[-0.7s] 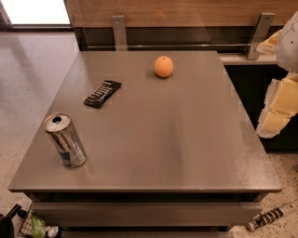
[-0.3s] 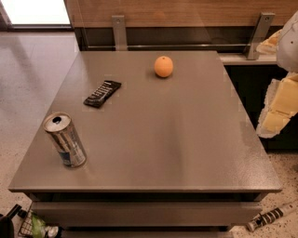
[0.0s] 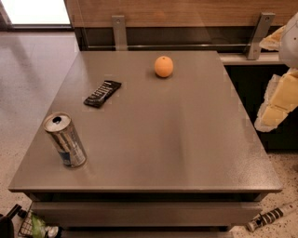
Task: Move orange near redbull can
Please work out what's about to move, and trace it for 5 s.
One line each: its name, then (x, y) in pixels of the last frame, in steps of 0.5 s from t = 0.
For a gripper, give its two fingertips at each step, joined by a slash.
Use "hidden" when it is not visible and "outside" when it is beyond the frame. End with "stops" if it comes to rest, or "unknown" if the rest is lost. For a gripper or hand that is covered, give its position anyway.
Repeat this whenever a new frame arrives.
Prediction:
robot gripper with yellow fingers: (260, 128)/(260, 44) (242, 98)/(263, 27) (213, 72)/(243, 16) (187, 57)/(219, 12) (178, 58)/(209, 18) (167, 66)/(196, 31) (156, 74)/(183, 45) (149, 77)/(171, 55) (150, 70)/(161, 59) stops

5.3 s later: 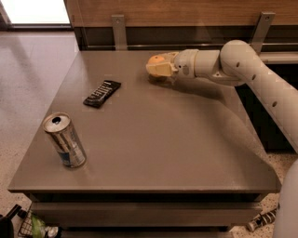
orange: (157, 66) (163, 60) (169, 59) (162, 77) (154, 94) (145, 108) (136, 123) (127, 135) (118, 146) stops
robot gripper with yellow fingers: (147, 67)/(157, 56) (152, 61)/(164, 49) (157, 59)/(169, 47) (149, 80)/(162, 64) (140, 97)/(154, 79) (131, 113)/(145, 93) (122, 129)/(136, 106) (112, 141)/(127, 118) (102, 153)/(118, 130) stops

